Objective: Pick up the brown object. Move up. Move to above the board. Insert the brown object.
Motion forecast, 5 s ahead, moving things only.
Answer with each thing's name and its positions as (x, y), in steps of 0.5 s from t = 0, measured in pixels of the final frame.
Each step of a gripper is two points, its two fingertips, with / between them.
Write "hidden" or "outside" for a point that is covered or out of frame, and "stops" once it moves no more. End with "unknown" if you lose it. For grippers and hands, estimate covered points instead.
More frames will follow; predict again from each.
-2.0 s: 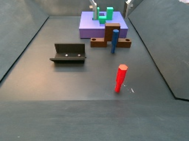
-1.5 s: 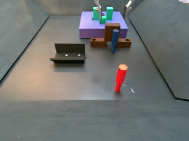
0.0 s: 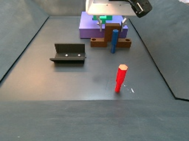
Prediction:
brown T-shaped block: (111, 37) (111, 37) (111, 37) (111, 37) (111, 35) (111, 35) (111, 33) (112, 20) (116, 2) hidden hidden
gripper: (101, 30)/(120, 30) (101, 31)/(120, 31) (101, 31)/(120, 32) (105, 32)/(117, 32) (106, 30)/(115, 31) (106, 30)/(114, 30) (106, 29)/(114, 29) (107, 18)/(116, 18) outside outside outside

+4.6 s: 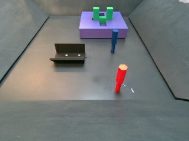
brown T-shaped block: hidden hidden hidden hidden hidden hidden hidden (94, 4) (94, 5) (101, 3) (102, 5)

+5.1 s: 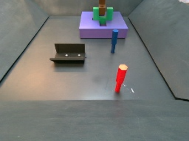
brown T-shaped block: (102, 5) (102, 9) (101, 9) (103, 10) (104, 12) (104, 12) (103, 12) (103, 14) (103, 14) (104, 16) (104, 16)
gripper: outside outside/(101, 0) outside/(100, 1) outside/(103, 2) (103, 2)/(104, 4) (102, 2)/(102, 4) (102, 2)/(102, 4) (101, 4)/(101, 7) (104, 5)/(104, 8) (104, 8)/(105, 10) (104, 8)/(104, 10)

